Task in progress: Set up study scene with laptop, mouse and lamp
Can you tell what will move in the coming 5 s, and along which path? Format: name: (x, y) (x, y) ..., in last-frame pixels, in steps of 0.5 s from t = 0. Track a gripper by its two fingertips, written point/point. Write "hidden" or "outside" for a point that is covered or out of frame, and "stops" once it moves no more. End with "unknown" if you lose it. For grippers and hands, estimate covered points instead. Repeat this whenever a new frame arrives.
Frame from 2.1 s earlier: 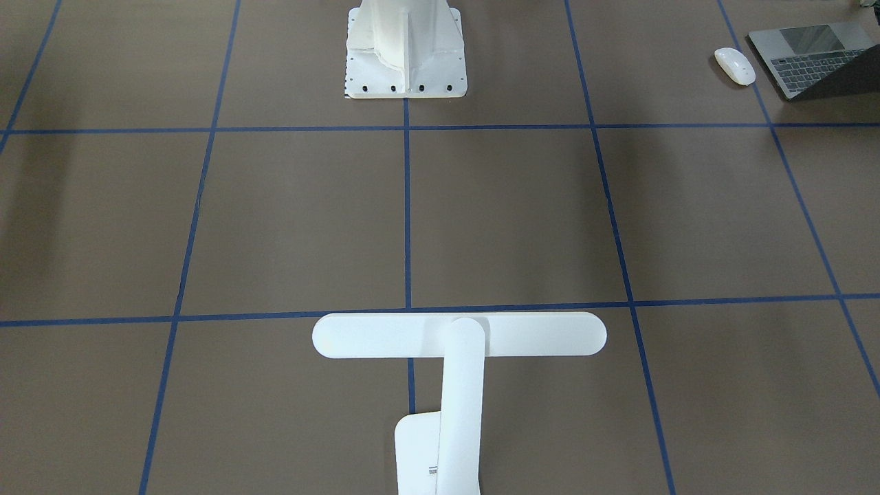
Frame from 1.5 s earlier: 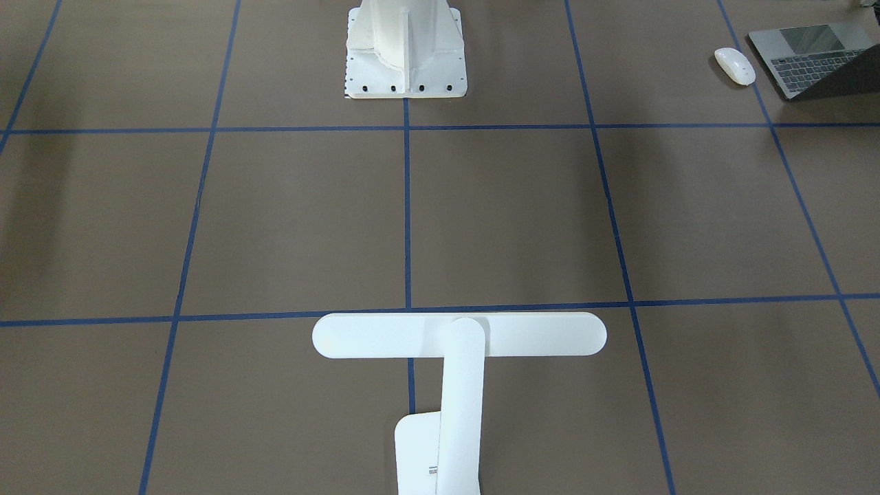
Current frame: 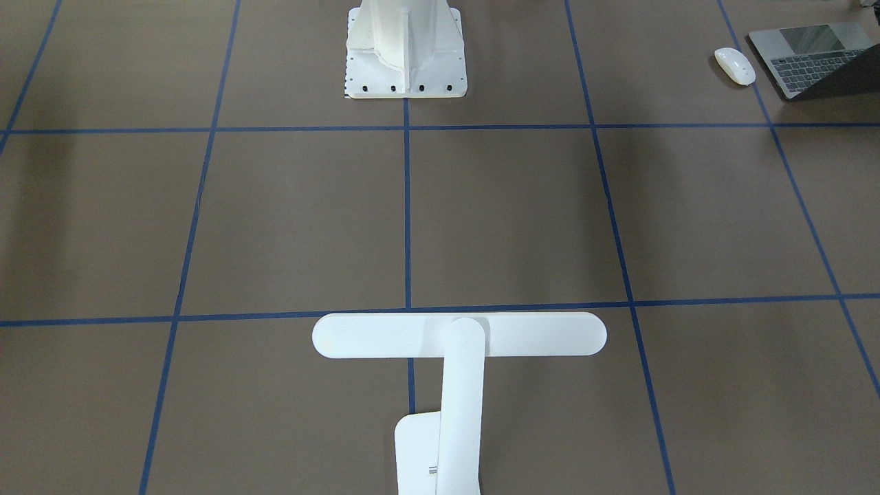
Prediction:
grey laptop: (824, 62) (824, 62) (824, 62) (824, 62) (824, 62) (824, 62) (824, 62) (824, 62) (824, 62) (831, 68) (842, 78)

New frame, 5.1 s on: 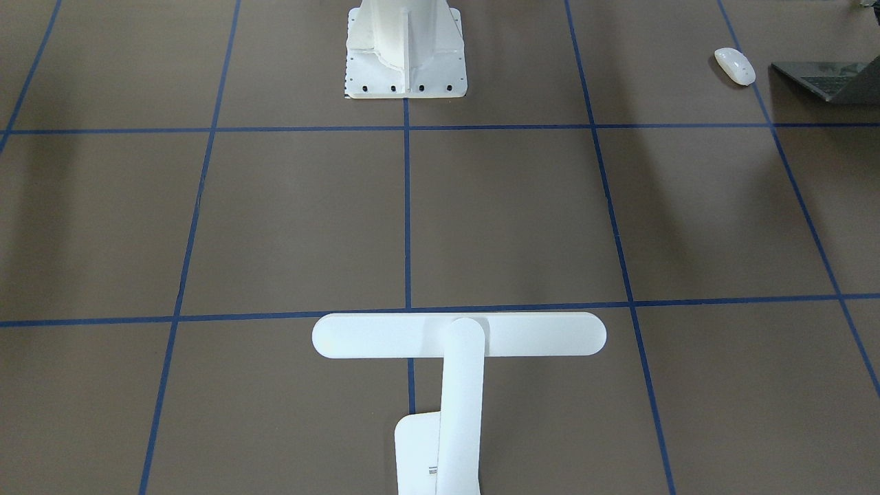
grey laptop: (844, 80) (863, 97) (837, 119) (776, 132) (693, 138) (610, 145) (573, 178) (553, 203) (535, 225) (519, 246) (513, 263)
robot's left gripper: outside outside outside outside (738, 107)/(738, 111) (628, 124)/(628, 127) (584, 163)/(584, 166) (575, 191)/(575, 195) (567, 232)/(567, 235) (562, 267)/(563, 270) (559, 293)/(559, 297)

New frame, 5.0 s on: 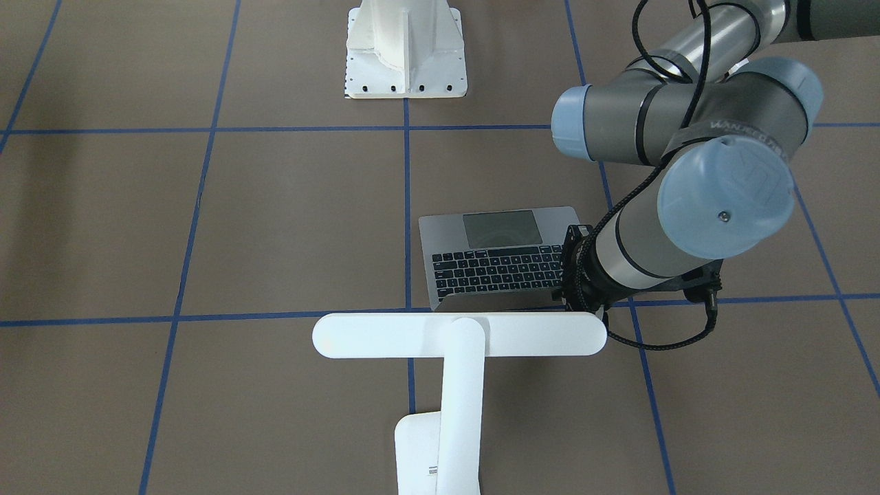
robot's left gripper: (559, 292)/(559, 295) (556, 306)/(557, 310) (547, 308)/(547, 312) (547, 284)/(550, 335) (600, 253)/(601, 313) (635, 214)/(617, 257) (670, 186)/(631, 209) (722, 163)/(674, 171) (737, 154)/(688, 160) stops

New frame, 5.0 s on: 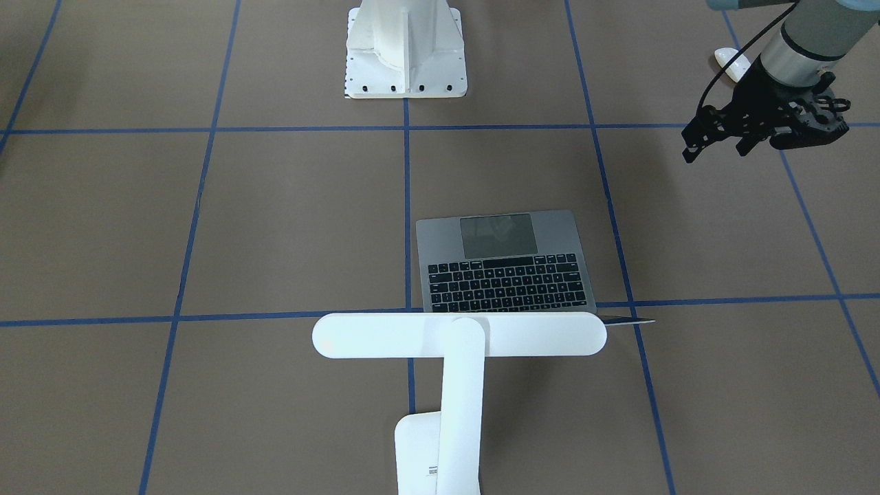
black mouse pad: hidden hidden hidden hidden hidden hidden (1, 56) hidden hidden (3, 121) (42, 136)

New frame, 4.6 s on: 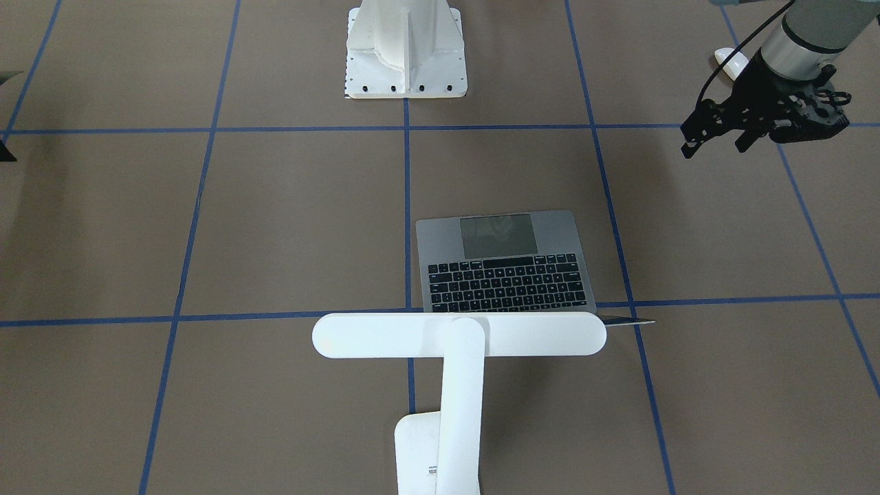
black mouse pad: (3, 121) (48, 138) (92, 156) (159, 179) (229, 203) (264, 222) (297, 242) (319, 249) (332, 248) (345, 246) (350, 247)
robot's left gripper: (736, 150)/(686, 155) (742, 149)/(692, 154) (758, 149)/(708, 155) (816, 158)/(762, 163) (831, 161)/(776, 166) (833, 163)/(779, 168) (837, 164)/(783, 170) (838, 165)/(784, 171) stops
robot's right gripper: outside outside (84, 133)/(83, 133) (165, 150)/(165, 150) (224, 204)/(224, 204) (284, 237)/(284, 237) (324, 257)/(324, 257) (340, 267)/(340, 267) (354, 265)/(354, 265) (368, 258)/(368, 258) (370, 259)/(370, 259)

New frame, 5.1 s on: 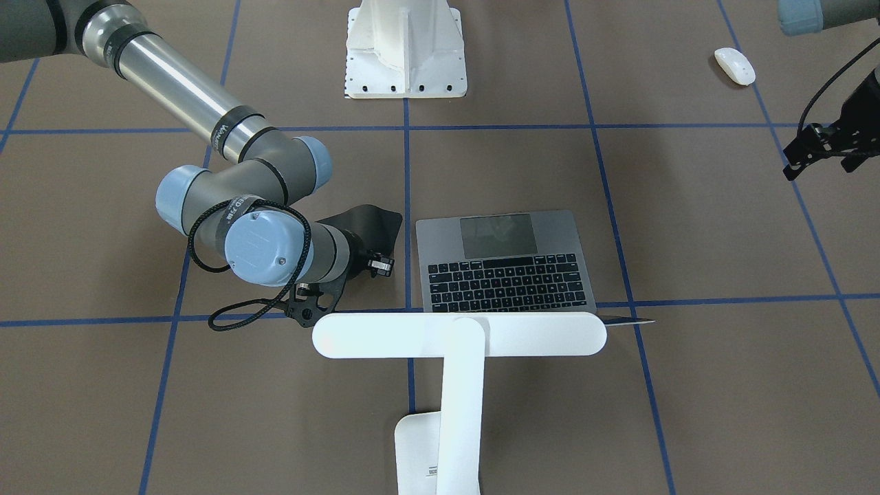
robot's left gripper: (844, 169)/(789, 176) (845, 169)/(791, 176) (846, 170)/(792, 177) (848, 171)/(794, 179) (857, 171)/(802, 176) (862, 135)/(814, 142) (859, 80)/(820, 90) (832, 63)/(792, 71) (805, 55)/(766, 61) (792, 58)/(753, 63) (787, 66)/(749, 69)
robot's right gripper: (371, 259)/(371, 259) (376, 273)/(376, 273) (381, 274)/(380, 274) (401, 291)/(364, 289) (339, 334)/(286, 335) (218, 329)/(166, 326) (139, 252)/(78, 251) (108, 202)/(44, 204) (107, 196)/(44, 198) stops

